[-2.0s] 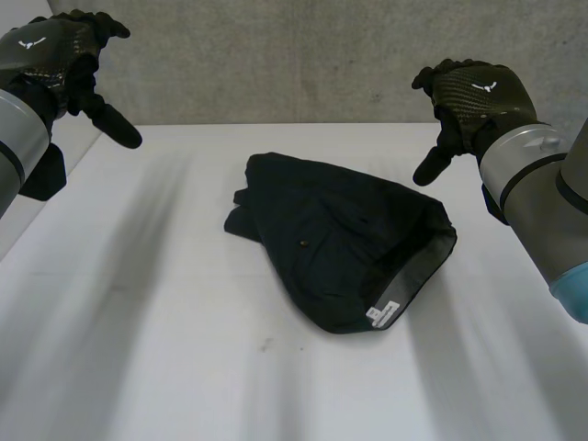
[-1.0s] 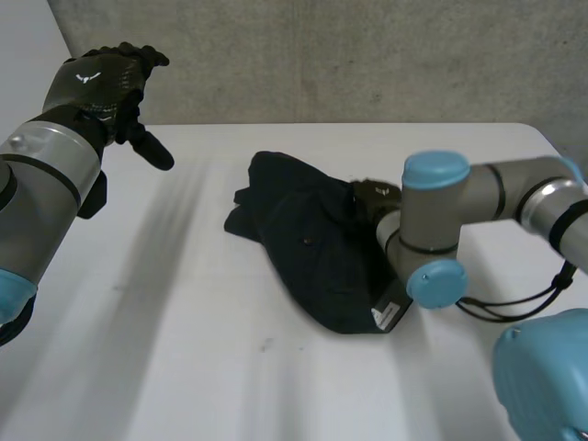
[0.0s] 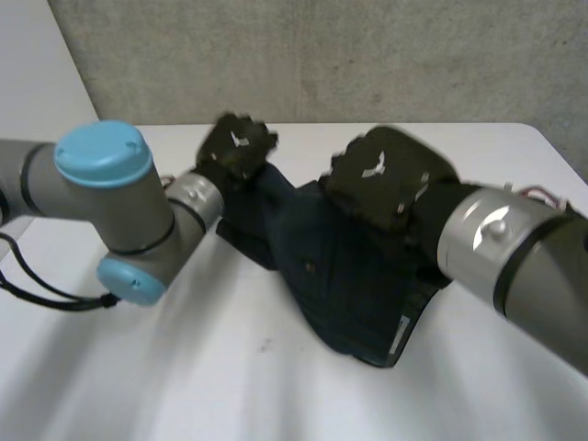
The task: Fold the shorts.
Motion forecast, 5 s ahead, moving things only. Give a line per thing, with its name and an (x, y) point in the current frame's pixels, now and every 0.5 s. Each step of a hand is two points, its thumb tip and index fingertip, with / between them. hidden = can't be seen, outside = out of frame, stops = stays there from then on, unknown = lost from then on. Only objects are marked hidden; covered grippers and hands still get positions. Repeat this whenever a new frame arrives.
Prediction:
dark shorts: (341, 255) (291, 92) (275, 206) (272, 248) (269, 255) (269, 247) (282, 185) (294, 122) (298, 137) (294, 205) (292, 245)
left gloved robot hand: (254, 182)/(275, 141) outside (206, 290)/(221, 213) (194, 298)/(211, 229) (180, 307)/(197, 248) (169, 314)/(187, 264) outside outside outside outside (168, 287)/(190, 211)
right gloved robot hand: (372, 243)/(325, 188) outside (353, 315)/(317, 273) (356, 320)/(325, 275) (360, 325)/(335, 278) (364, 330)/(344, 280) outside outside outside outside (407, 305)/(379, 232)

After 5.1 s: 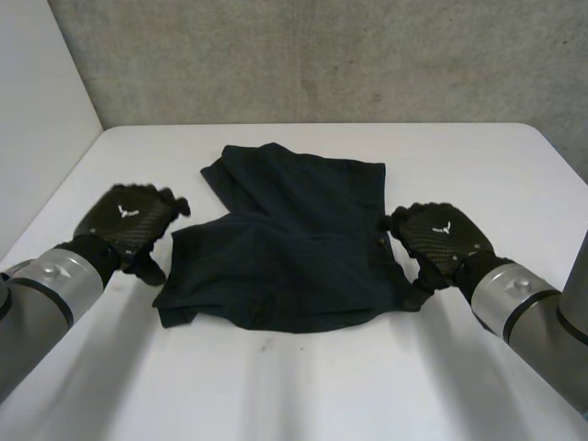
dark shorts: (292, 245) (292, 245) (287, 244) (288, 258) (294, 319) (294, 322) (294, 322) (292, 322) (292, 322) (289, 322) (280, 324)
left gloved robot hand: (161, 279)/(187, 210) (164, 315)/(180, 266) (168, 282)/(185, 238) (143, 350)/(171, 296) (152, 398)/(183, 310) (190, 249)/(208, 203) (207, 233)/(220, 200) (186, 233)/(198, 212) (199, 232)/(211, 208) (195, 237)/(206, 212) (164, 255)/(172, 227)
right gloved robot hand: (409, 305)/(383, 224) (408, 325)/(387, 263) (392, 322)/(375, 270) (424, 310)/(387, 264) (440, 382)/(393, 339) (434, 387)/(390, 341) (434, 391)/(387, 344) (434, 392)/(387, 345) stops

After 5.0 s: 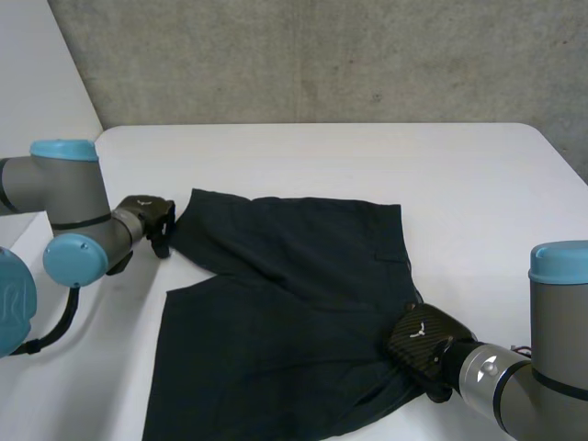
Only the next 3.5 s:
dark shorts: (280, 324) (280, 324) (274, 325) (268, 326) stops
left gloved robot hand: (164, 255)/(172, 227) (181, 252)/(193, 219) (159, 251)/(168, 226) (144, 245)/(155, 223) (157, 241)/(169, 218) (162, 246)/(174, 223) (156, 249)/(167, 228) (162, 244)/(173, 222)
right gloved robot hand: (434, 396)/(386, 348) (434, 397)/(386, 349) (433, 399)/(387, 351) (432, 402)/(387, 354) (432, 403)/(385, 356) (433, 405)/(384, 357) (433, 408)/(385, 360) (434, 410)/(384, 362)

